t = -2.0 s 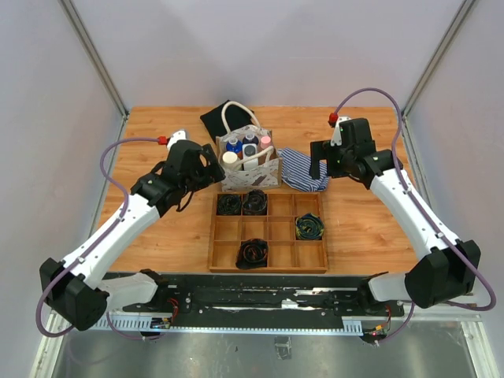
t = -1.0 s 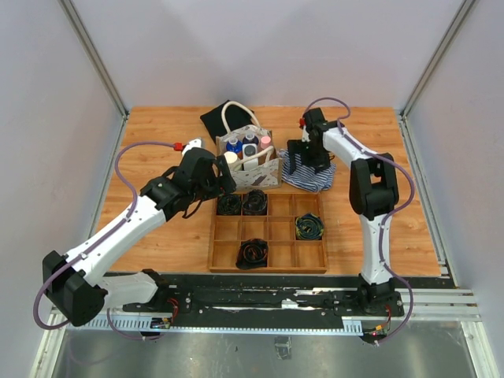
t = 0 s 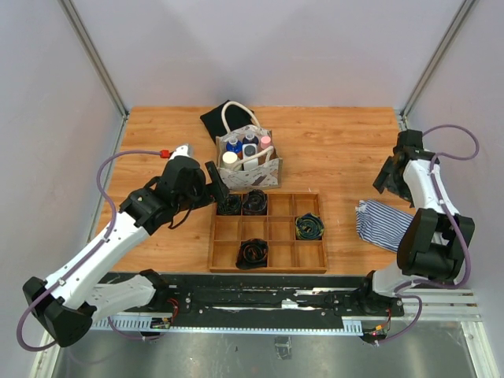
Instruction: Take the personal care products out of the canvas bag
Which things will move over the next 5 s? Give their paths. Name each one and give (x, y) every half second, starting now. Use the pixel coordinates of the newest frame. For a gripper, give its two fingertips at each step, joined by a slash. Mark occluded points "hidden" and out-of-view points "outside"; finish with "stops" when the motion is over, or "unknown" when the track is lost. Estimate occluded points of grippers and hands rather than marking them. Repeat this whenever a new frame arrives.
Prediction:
blue and white striped cloth: (386, 225) (386, 225) (380, 221) (380, 198) stops
wooden compartment tray: (268, 232) (268, 232) (268, 232) (268, 232) (268, 232) (258, 233) (214, 235) (198, 235) (183, 231) (159, 201) (153, 178)
pale green bottle with cream cap: (231, 166) (231, 166) (231, 166) (231, 166) (231, 166) (231, 166) (231, 166) (231, 166) (230, 165) (226, 150) (226, 149)
orange bottle with bright blue top: (235, 152) (235, 152) (235, 152) (235, 152) (235, 152) (235, 152) (235, 152) (235, 152) (235, 151) (239, 140) (240, 140)
white bottle with dark cap: (250, 160) (250, 160) (250, 160) (250, 160) (250, 160) (250, 160) (250, 160) (250, 160) (250, 159) (241, 152) (241, 152)
robot's left gripper: (202, 198)/(228, 189) (200, 200)/(227, 191) (202, 203)/(229, 193) (202, 206)/(228, 197) (214, 218)/(241, 212) (225, 200)/(252, 195) (208, 186)/(237, 176) (205, 239)/(233, 231) (190, 236)/(212, 219) (166, 195)/(183, 176) (167, 177)/(176, 155)
robot's right gripper: (383, 193)/(411, 206) (369, 213)/(397, 224) (363, 209)/(390, 218) (377, 171)/(403, 178) (346, 182)/(376, 187) (324, 225)/(352, 223) (275, 228)/(302, 221) (277, 212)/(306, 206) (309, 200)/(341, 199) (317, 204)/(350, 203) (328, 211)/(361, 209)

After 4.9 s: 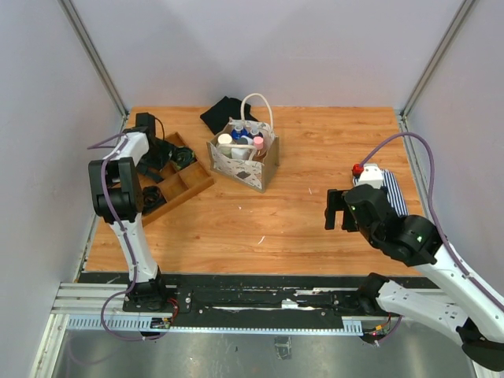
wooden compartment tray: (154, 180) (153, 167) (150, 160) stops
patterned canvas bag: (245, 154) (248, 152) (249, 152) (249, 152) (249, 152) (249, 152) (250, 153) (263, 174) (270, 193) stops
clear bottle with pink cap: (257, 154) (256, 155) (256, 155) (256, 155) (256, 155) (256, 155) (257, 157) (268, 182) (276, 200) hidden (341, 176)
pale green bottle with cream cap: (226, 150) (229, 144) (231, 142) (231, 142) (231, 142) (231, 142) (231, 142) (244, 161) (250, 180) stops
orange bottle with bright blue top: (239, 140) (245, 137) (247, 136) (247, 136) (247, 136) (247, 136) (247, 136) (258, 156) (266, 175) stops
orange bottle with navy top: (255, 142) (259, 143) (261, 144) (261, 144) (261, 144) hidden hidden hidden hidden (282, 183) (283, 185)
white bottle with dark cap: (241, 152) (242, 149) (242, 148) (242, 148) (242, 148) (240, 147) (240, 148) (251, 170) (261, 190) stops
robot's left gripper: (164, 181)/(175, 160) (174, 155)/(175, 132) (154, 138)/(153, 114) (187, 93)/(197, 68) (185, 138)/(201, 116) (191, 155)/(209, 136) (193, 159)/(210, 140) (195, 161)/(212, 142) (198, 161)/(214, 143) (219, 156)/(243, 144) (230, 167)/(257, 165)
robot's right gripper: (327, 211)/(360, 209) (325, 210)/(358, 206) (319, 205)/(352, 198) (282, 195)/(309, 187) (262, 159)/(285, 149) (246, 139)/(263, 131) (245, 162)/(265, 153) (261, 198)/(281, 185) (274, 211)/(292, 201) (313, 152)/(338, 145) (331, 175)/(354, 175)

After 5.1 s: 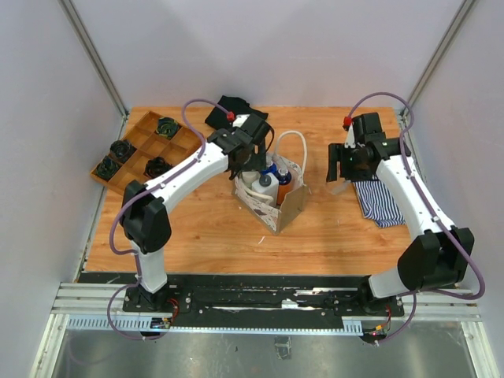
clear bottle with pink cap: (341, 176) (337, 180) (336, 181) (336, 183) (336, 183) (332, 179) (312, 164) (306, 168) (307, 169) (308, 169) (317, 174)
pale green bottle with cream cap: (250, 180) (250, 180) (250, 180) (251, 181) (251, 181) (251, 182) (251, 181) (250, 173) (237, 150) stops
robot's left gripper: (231, 169)/(258, 167) (235, 169)/(262, 169) (244, 170)/(268, 170) (244, 171)/(268, 170) (242, 172)/(267, 171) (240, 179)/(261, 179) (245, 178)/(257, 177) (246, 163)/(259, 163) (220, 111)/(220, 111) (221, 140)/(222, 140) (220, 145)/(221, 145)
robot's right gripper: (328, 179)/(350, 179) (324, 184)/(344, 185) (324, 186)/(344, 187) (326, 187)/(346, 189) (325, 188)/(343, 190) (326, 186)/(339, 187) (326, 186)/(336, 187) (319, 168)/(337, 168) (295, 165)/(311, 155) (286, 174)/(298, 160) (299, 174)/(309, 166)

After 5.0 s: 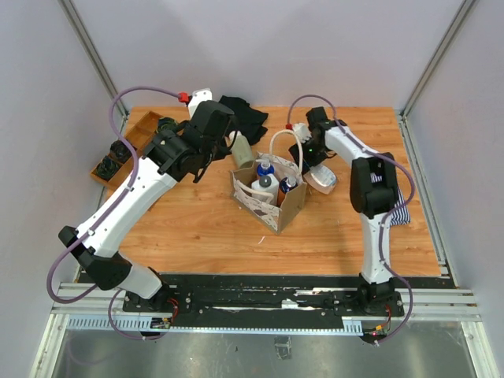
clear bottle with pink cap: (317, 175) (320, 150) (316, 153) (313, 162) stops
pale green bottle with cream cap: (241, 150) (241, 150) (241, 150) (241, 150) (241, 150) (241, 151) (240, 151) (235, 153) (217, 163) (211, 191) (208, 196)
robot's left gripper: (220, 146)/(221, 146) (224, 153)/(224, 153) (225, 158)/(225, 158) (223, 160)/(223, 160) (204, 149)/(223, 144) (223, 141)/(241, 136) (230, 151)/(248, 146) (229, 155)/(243, 151) (201, 146)/(219, 141) (203, 182)/(220, 179) (200, 190)/(215, 180)
robot's right gripper: (301, 174)/(311, 167) (305, 142)/(320, 136) (304, 146)/(317, 141) (301, 156)/(319, 144) (316, 140)/(341, 127) (315, 134)/(342, 122) (280, 156)/(304, 140) (263, 174)/(282, 158) (260, 180)/(273, 171) (257, 181)/(269, 172) (258, 180)/(269, 172)

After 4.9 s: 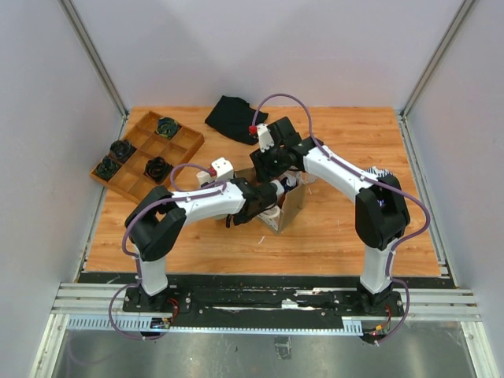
pale green bottle with cream cap: (211, 195) (194, 197) (185, 190) hidden (173, 202) (176, 209) (183, 206) (187, 205) (194, 206) (197, 208) (194, 211)
orange bottle with bright blue top: (265, 178) (265, 178) (265, 178) (265, 178) (265, 178) (265, 177) (274, 161) (298, 127) (329, 117) (335, 150) (335, 155)
robot's left gripper: (202, 192)/(217, 183) (184, 196)/(198, 185) (176, 196)/(190, 184) (164, 180)/(178, 165) (162, 205)/(176, 193) (164, 208)/(178, 197) (173, 202)/(188, 194) (176, 203)/(191, 196) (183, 205)/(199, 199) (185, 207)/(202, 202) (185, 209)/(202, 203)
robot's right gripper: (258, 180)/(269, 172) (259, 180)/(269, 172) (261, 180)/(271, 172) (260, 181)/(271, 172) (259, 180)/(270, 171) (258, 179)/(269, 171) (261, 169)/(272, 161) (287, 129)/(301, 122) (326, 100)/(341, 98) (330, 146)/(344, 146) (325, 153)/(349, 153)

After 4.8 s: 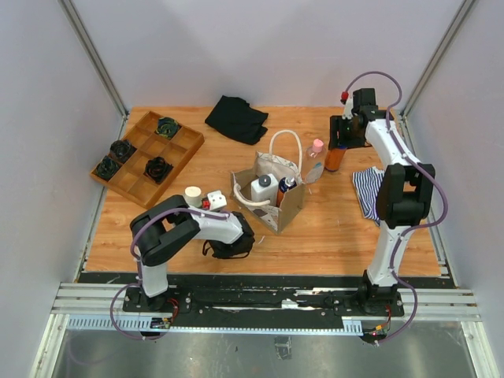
pale green bottle with cream cap: (195, 209) (193, 215) (190, 220) hidden hidden hidden hidden (190, 221) stops
orange bottle with navy top: (284, 191) (284, 191) (284, 191) (284, 191) (284, 191) (284, 191) (283, 191) (284, 187) (315, 150) (339, 188) (332, 199)
robot's left gripper: (184, 207)/(201, 202) (183, 212)/(200, 206) (182, 214)/(204, 207) (181, 212)/(208, 201) (183, 195)/(209, 178) (179, 183)/(205, 164) (201, 162)/(231, 145) (226, 131)/(257, 124) (249, 150)/(274, 153) (256, 165)/(278, 170) (259, 181)/(277, 186)
robot's right gripper: (329, 148)/(345, 148) (330, 143)/(356, 143) (329, 141)/(355, 140) (318, 144)/(344, 141) (294, 151)/(314, 142) (283, 180)/(298, 171) (276, 189)/(288, 181) (279, 184)/(291, 175) (307, 144)/(324, 135) (331, 177)/(348, 172) (325, 192)/(341, 188)

